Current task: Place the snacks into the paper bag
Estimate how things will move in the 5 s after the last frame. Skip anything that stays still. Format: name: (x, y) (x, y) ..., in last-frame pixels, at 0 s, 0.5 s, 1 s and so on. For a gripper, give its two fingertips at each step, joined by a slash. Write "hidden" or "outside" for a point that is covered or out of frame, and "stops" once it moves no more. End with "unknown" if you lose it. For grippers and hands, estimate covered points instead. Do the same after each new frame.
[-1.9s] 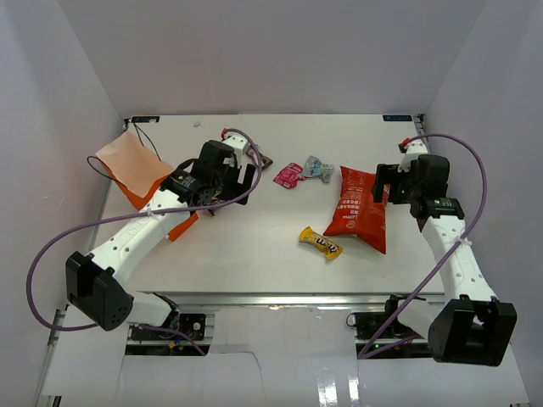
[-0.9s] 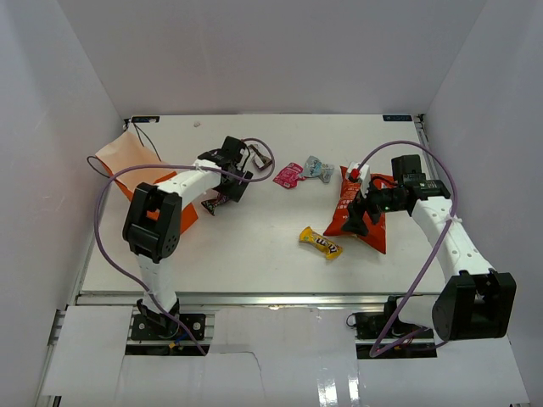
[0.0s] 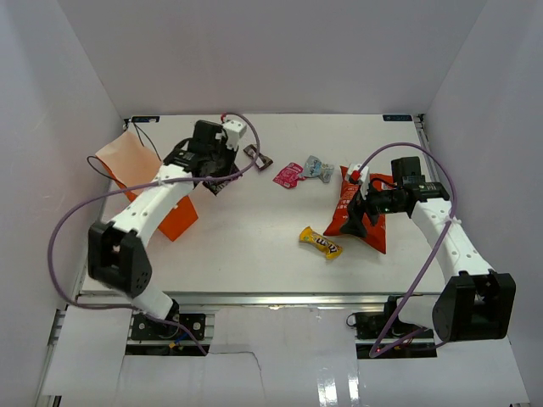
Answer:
dark purple candy packet: (221, 181) (186, 142) (163, 134) hidden hidden hidden hidden hidden hidden hidden hidden
yellow candy packet: (321, 242) (321, 242) (321, 242) (321, 242) (321, 242) (320, 243) (317, 245) (312, 244) (304, 239) (296, 232) (269, 191)
robot's left gripper: (231, 172)/(232, 172) (182, 110)/(184, 111) (156, 136)/(158, 136) (141, 143)/(156, 144) (156, 144)/(185, 143) (203, 179)/(220, 174) (240, 202)/(254, 193) (257, 221)/(269, 206) (282, 231)/(293, 219) (290, 225)/(290, 224) (267, 202)/(267, 202)
robot's right gripper: (339, 229)/(347, 207) (338, 225)/(346, 203) (337, 224)/(346, 202) (337, 225)/(346, 202) (313, 248)/(324, 226) (316, 249)/(328, 230) (317, 249)/(320, 242) (306, 247)/(308, 243) (296, 239)/(297, 235) (293, 239)/(295, 230) (299, 216)/(304, 196)

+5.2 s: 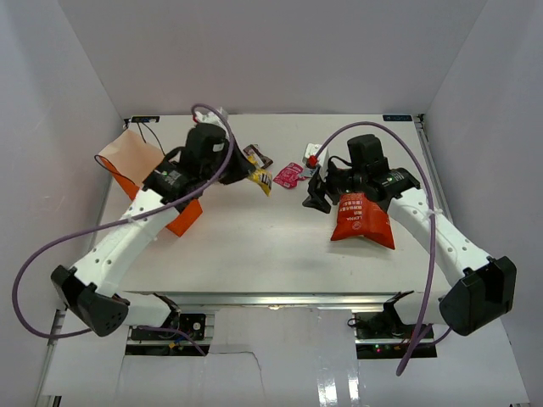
yellow candy packet: (259, 176) (141, 132) hidden hidden hidden hidden hidden hidden hidden hidden hidden
light blue snack packet: (317, 170) (317, 170) (317, 170) (317, 170) (317, 170) (318, 171) (316, 180) (287, 199) (273, 205) (251, 181) (179, 140)
robot's left gripper: (252, 167)/(252, 167) (137, 124)/(137, 124) (132, 153)/(132, 153) (132, 160)/(161, 150) (160, 153)/(190, 145) (204, 176)/(223, 166) (241, 193)/(254, 179) (266, 207)/(279, 193) (272, 203)/(273, 202) (249, 171)/(250, 171) (162, 130)/(163, 129)
robot's right gripper: (302, 204)/(308, 185) (300, 206)/(306, 188) (303, 204)/(309, 188) (303, 190)/(313, 178) (311, 174)/(319, 162) (319, 174)/(320, 171) (318, 183)/(318, 182) (288, 206)/(288, 205) (276, 213)/(276, 211) (279, 205)/(279, 188) (291, 196)/(294, 179)

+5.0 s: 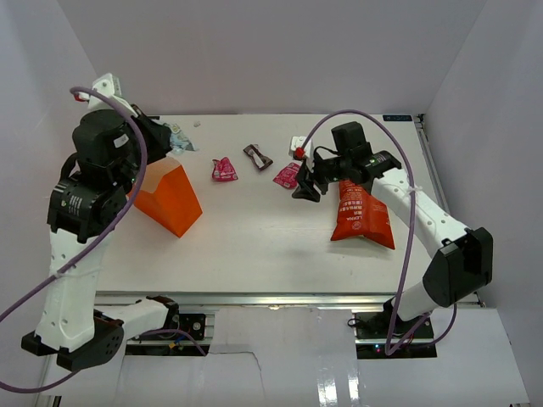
light blue snack packet: (179, 140) hidden hidden hidden hidden hidden hidden hidden (150, 187) stops
pink snack packet: (289, 176) (289, 176) (289, 176) (289, 176) (289, 176) (289, 176) (290, 176) (298, 195) (291, 206) (275, 209) (261, 199)
robot's left gripper: (167, 129)/(168, 129) (150, 156)/(150, 156) (145, 155)/(145, 155) (139, 142)/(139, 142) (139, 161)/(148, 158) (150, 155)/(181, 144) (203, 185)/(221, 171) (247, 206)/(262, 192) (264, 216)/(279, 200) (274, 213)/(279, 207) (269, 204)/(271, 203)
robot's right gripper: (291, 196)/(294, 179) (294, 188)/(301, 175) (295, 188)/(303, 175) (292, 187)/(300, 175) (291, 188)/(299, 177) (286, 184)/(295, 172) (288, 182)/(291, 178) (301, 206)/(302, 204) (291, 215)/(291, 213) (276, 213)/(276, 211) (277, 221)/(277, 207)

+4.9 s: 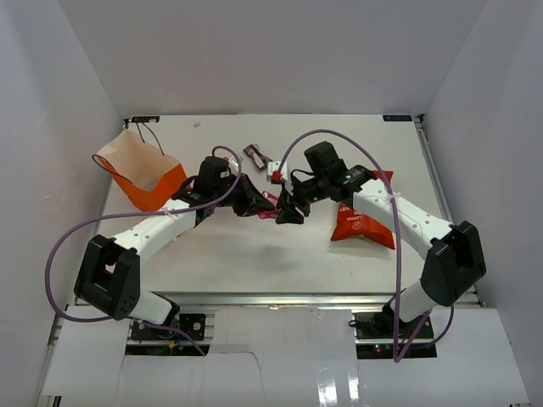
pink snack packet: (271, 205) (206, 162) hidden hidden hidden hidden (150, 187) (150, 187) hidden hidden hidden
brown candy bar: (258, 157) (258, 157) (258, 157) (258, 157) (258, 157) (258, 157) (258, 157) (258, 157) (257, 158) (262, 169) (268, 185)
robot's left gripper: (272, 208)/(273, 207) (218, 157)/(221, 156) (140, 144)/(143, 143) (132, 154)/(135, 153) (131, 162)/(155, 152) (153, 165)/(183, 159) (175, 192)/(199, 186) (179, 194)/(201, 187) (187, 193)/(207, 185) (203, 185)/(217, 173) (241, 198)/(256, 185)
robot's right gripper: (276, 221)/(276, 207) (291, 203)/(294, 189) (291, 202)/(294, 189) (292, 201)/(296, 188) (283, 185)/(290, 175) (261, 164)/(274, 155) (251, 153)/(264, 145) (250, 156)/(263, 149) (254, 159)/(261, 155) (273, 164)/(273, 163) (274, 192)/(274, 192)

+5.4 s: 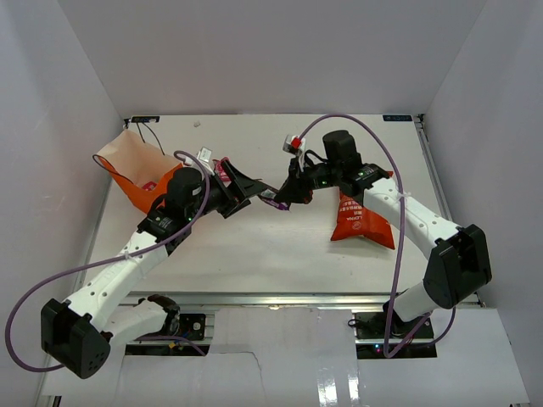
brown candy bar: (273, 198) (268, 200) (263, 203) (260, 204) hidden hidden (147, 178) hidden hidden hidden hidden
robot's left gripper: (250, 200)/(265, 186) (246, 201)/(260, 185) (248, 198)/(256, 189) (247, 196)/(249, 194) (202, 175)/(205, 172) (138, 145)/(143, 143) (122, 151)/(128, 148) (135, 147)/(160, 133) (239, 168)/(262, 163) (220, 160)/(244, 159) (205, 161)/(225, 157)
robot's right gripper: (274, 198)/(274, 198) (265, 202)/(265, 202) (264, 203)/(264, 202) (259, 210)/(260, 198) (272, 199)/(275, 184) (282, 197)/(286, 183) (285, 200)/(288, 186) (288, 200)/(293, 187) (307, 190)/(313, 179) (310, 192)/(318, 182) (311, 194)/(318, 185)

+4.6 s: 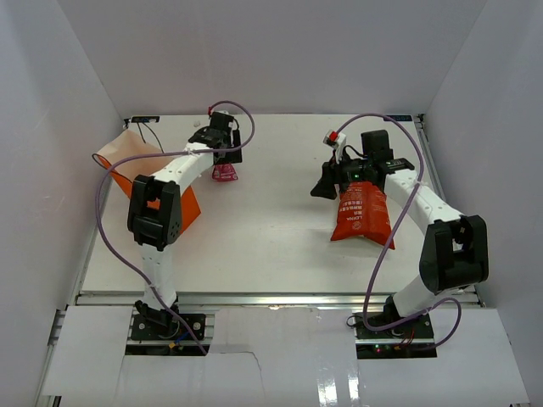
pink snack packet: (224, 170) (224, 170) (223, 171) (221, 173) (219, 174) (219, 174) (219, 174) (219, 177) (225, 181) (211, 157) (166, 163)
robot's left gripper: (209, 160)/(233, 159) (209, 165)/(228, 162) (213, 168)/(229, 165) (209, 176)/(225, 174) (209, 175)/(228, 173) (206, 163)/(227, 161) (209, 157)/(231, 159) (219, 168)/(230, 168) (229, 172)/(233, 172) (208, 135)/(212, 135) (138, 140)/(143, 139)

